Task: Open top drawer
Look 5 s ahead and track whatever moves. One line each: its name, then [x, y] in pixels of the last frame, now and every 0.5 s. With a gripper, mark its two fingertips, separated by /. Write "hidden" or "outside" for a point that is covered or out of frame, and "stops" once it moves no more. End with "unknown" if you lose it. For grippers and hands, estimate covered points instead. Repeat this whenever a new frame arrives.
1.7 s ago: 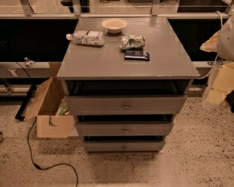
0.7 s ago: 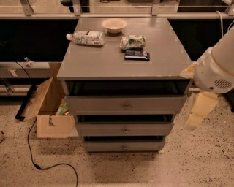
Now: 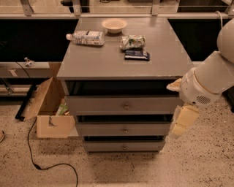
robot gripper: [167, 87]/[173, 137] [160, 89]/[166, 134] [154, 89]/[159, 131] [149, 89]/[153, 128] [149, 89]/[152, 125] [149, 89]/[151, 124] [149, 91]/[149, 119] [150, 93]/[149, 110] [150, 97]/[149, 109] stops

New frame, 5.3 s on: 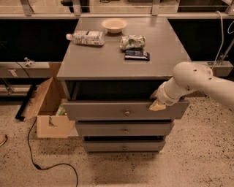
gray top drawer: [127, 102] [127, 102] [127, 102] [127, 102] [127, 102] [127, 103] [127, 108] [127, 109] [127, 110] stops
robot gripper: [150, 97]/[149, 109] [150, 95]/[151, 118] [150, 90]/[153, 125] [151, 92]/[157, 126] [153, 95]/[161, 129] [155, 100]/[158, 125] [156, 109]/[158, 121] [156, 111]/[159, 124] [157, 114]/[159, 126] [157, 114]/[160, 130] [156, 111]/[162, 138]

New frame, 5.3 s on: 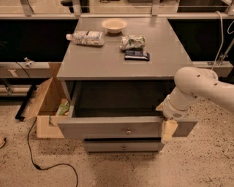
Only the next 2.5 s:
gray top drawer: [127, 111] [128, 112] [128, 116] [128, 119] stops
robot gripper: [156, 109]/[164, 143] [159, 115]/[163, 141] [161, 122]/[164, 142] [162, 126]/[166, 144] [163, 119]/[169, 149] [163, 115]/[171, 153]

